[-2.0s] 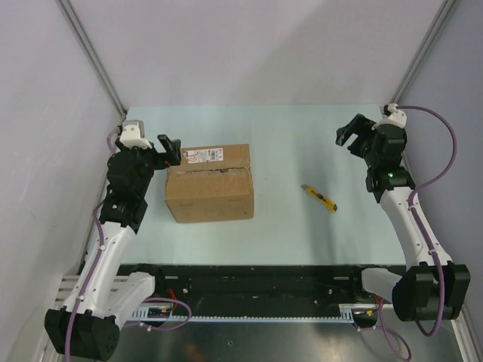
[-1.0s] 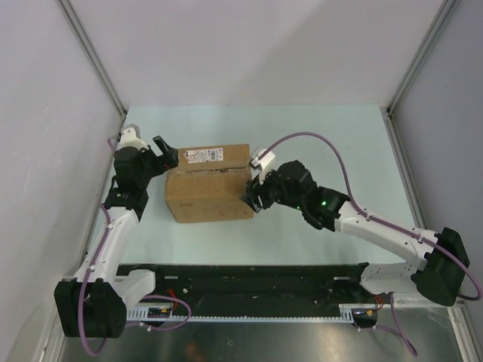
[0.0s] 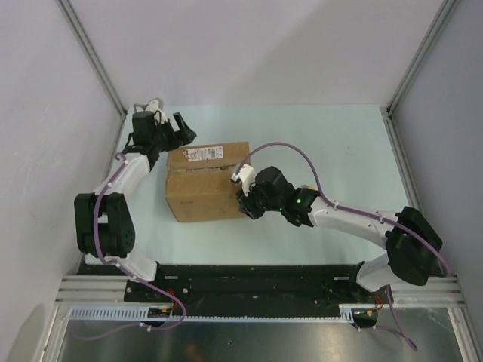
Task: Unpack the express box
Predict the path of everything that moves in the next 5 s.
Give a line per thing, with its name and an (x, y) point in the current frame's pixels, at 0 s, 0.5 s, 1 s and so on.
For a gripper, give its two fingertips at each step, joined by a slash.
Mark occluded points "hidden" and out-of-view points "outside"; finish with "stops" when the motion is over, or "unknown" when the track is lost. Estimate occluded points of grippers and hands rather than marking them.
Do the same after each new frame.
brown cardboard box: (209, 182) (222, 169) (226, 164) stops
yellow utility knife: (320, 198) (320, 198) (320, 198) (320, 198) (320, 198) (319, 199) (313, 200) (295, 182) (276, 164) (262, 170) (259, 169)
robot's left gripper: (175, 141)/(194, 134) (188, 153)/(204, 148) (197, 169)/(211, 165) (189, 166)/(207, 163) (160, 140)/(184, 135) (152, 138)/(176, 131) (161, 134)/(185, 129) (184, 134)/(204, 131) (235, 139)/(250, 142) (248, 140)/(260, 144) (256, 147)/(262, 149)
robot's right gripper: (240, 208)/(243, 203) (254, 170)/(264, 165) (259, 144)/(272, 142) (290, 157)/(307, 155) (303, 191)/(319, 186) (307, 198)/(322, 194) (314, 195)/(317, 194) (300, 184)/(302, 184) (275, 154)/(277, 153) (259, 160)/(262, 159) (255, 160)/(258, 158)

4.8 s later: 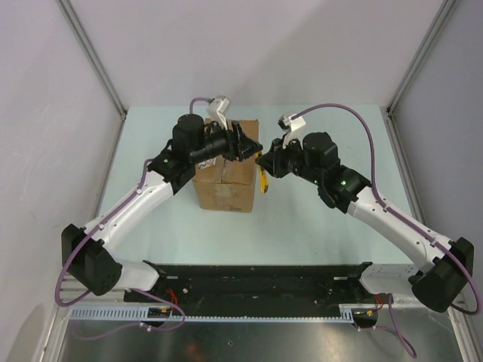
yellow utility knife: (262, 169) (257, 169) (252, 138) (250, 104) (252, 90) (261, 90) (267, 103) (261, 135) (255, 146) (255, 149) (258, 134)
robot's left gripper: (253, 143)/(262, 146) (260, 149)/(260, 149) (255, 126)/(255, 126) (238, 65)/(238, 65) (242, 65)/(242, 65) (232, 77)/(245, 79) (220, 107)/(234, 126) (240, 133)/(245, 153) (245, 145)/(246, 153) (246, 151)/(246, 151) (249, 137)/(249, 137)
robot's right gripper: (258, 159)/(261, 157) (254, 161)/(258, 159) (253, 157)/(275, 149) (253, 126)/(266, 120) (257, 107)/(257, 106) (260, 104)/(260, 104) (280, 114)/(280, 114) (276, 144)/(276, 143) (269, 155)/(269, 154) (268, 158)/(269, 154) (262, 145)/(265, 135)

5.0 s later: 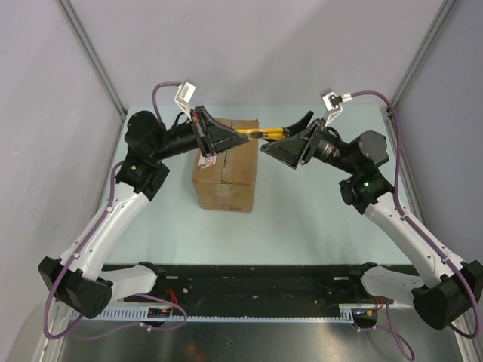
brown cardboard box: (226, 164) (226, 164) (226, 164) (226, 164) (226, 164) (226, 164) (226, 164) (228, 165) (238, 169) stops
yellow utility knife: (258, 134) (260, 131) (262, 128) (264, 127) (268, 129) (271, 131) (274, 137) (274, 147) (272, 148) (262, 145) (253, 132)
robot's left gripper: (248, 137)/(248, 137) (255, 132)/(255, 132) (253, 133)/(253, 133) (254, 134)/(254, 134) (254, 135)/(254, 135) (247, 133)/(252, 135) (193, 136)/(213, 134) (191, 161)/(210, 156) (213, 181)/(220, 177) (200, 162)/(216, 153) (206, 148)/(219, 138)
robot's right gripper: (262, 145)/(265, 135) (266, 130)/(263, 125) (262, 128)/(261, 126) (260, 128)/(260, 128) (260, 129)/(260, 128) (263, 127)/(263, 127) (274, 137)/(275, 137) (273, 145)/(274, 145) (268, 148)/(269, 148) (259, 145)/(260, 145) (251, 130)/(253, 130)

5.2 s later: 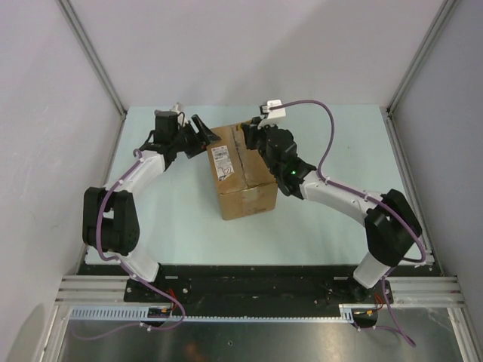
robot's right gripper: (244, 124)/(246, 123) (236, 129)/(237, 128) (233, 122)/(235, 122) (233, 122)/(235, 122) (236, 121)/(238, 120) (235, 122)/(237, 121) (235, 123)/(237, 122) (235, 127)/(237, 127) (237, 134)/(239, 134) (239, 145)/(241, 145) (241, 158)/(243, 158)

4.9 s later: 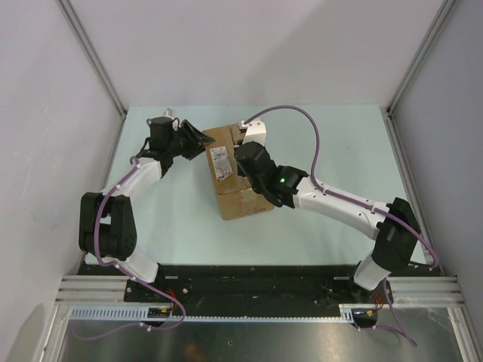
brown cardboard box: (241, 170) (240, 171) (238, 172) (237, 173) (239, 173) (240, 173) (239, 174) (236, 177) (238, 179) (245, 182) (245, 183)
yellow utility knife: hidden hidden hidden hidden hidden (273, 211) (274, 202) (282, 194) (290, 171) (296, 159) (310, 145)
robot's left gripper: (206, 147)/(212, 140) (206, 147)/(212, 140) (203, 148)/(209, 141) (203, 148)/(209, 141) (198, 142)/(212, 130) (207, 115)/(217, 108) (215, 128)/(221, 126) (202, 138)/(208, 137) (192, 162)/(198, 160) (186, 185)/(199, 181) (208, 135)/(229, 137)
robot's right gripper: (241, 156)/(243, 156) (243, 170)/(245, 170) (244, 185)/(246, 184) (254, 200)/(256, 199) (274, 192)/(277, 192) (271, 211)/(273, 210) (272, 201)/(274, 201) (280, 193)/(282, 193) (287, 171)/(289, 170) (295, 158)/(297, 158) (311, 141)/(313, 142)

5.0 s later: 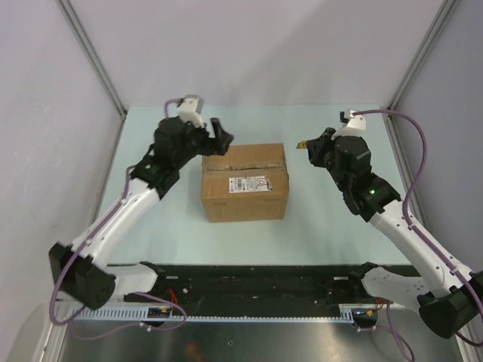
yellow utility knife: (311, 144) (304, 152) (299, 155) (298, 155) (296, 159) (294, 166) (295, 172) (297, 169) (299, 162) (298, 163) (304, 166)
robot's left gripper: (211, 134)/(232, 136) (246, 136)/(264, 141) (248, 141)/(261, 144) (248, 147)/(260, 150) (247, 148)/(260, 150) (248, 151)/(258, 151) (249, 151)/(258, 150) (249, 151)/(258, 149) (250, 152)/(263, 152) (266, 151)/(278, 152) (276, 154)/(288, 157)
robot's right gripper: (310, 142)/(312, 142) (302, 150)/(304, 150) (297, 154)/(299, 154) (297, 152)/(299, 153) (293, 154)/(295, 155) (290, 163)/(292, 163) (290, 168)/(292, 168) (295, 171)/(297, 171) (298, 157)/(300, 158) (292, 159)/(294, 160) (302, 165)/(304, 166)

